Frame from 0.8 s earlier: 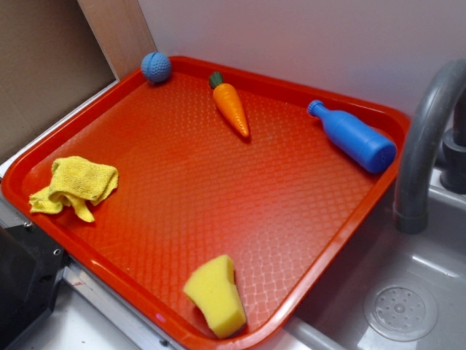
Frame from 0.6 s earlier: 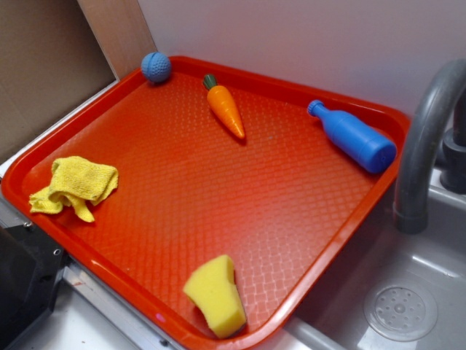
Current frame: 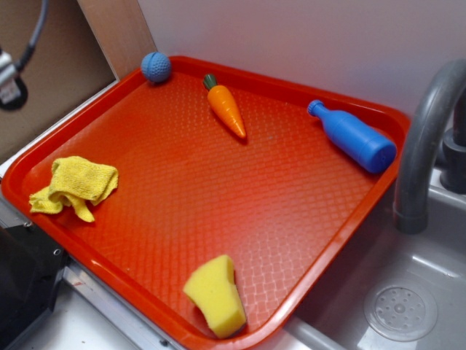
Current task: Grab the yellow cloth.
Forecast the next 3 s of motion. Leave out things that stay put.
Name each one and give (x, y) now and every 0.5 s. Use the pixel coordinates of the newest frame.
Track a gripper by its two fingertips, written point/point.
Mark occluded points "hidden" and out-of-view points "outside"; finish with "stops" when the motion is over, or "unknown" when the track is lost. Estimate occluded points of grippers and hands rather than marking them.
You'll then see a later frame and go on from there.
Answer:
yellow cloth: (76, 186) (75, 186) (72, 185) (68, 182) (70, 165) (40, 102) (22, 64)
black robot gripper: (14, 107)/(0, 104) (52, 158)/(16, 152) (69, 174)/(39, 167) (69, 176)/(52, 171) (60, 149)/(48, 146) outside outside

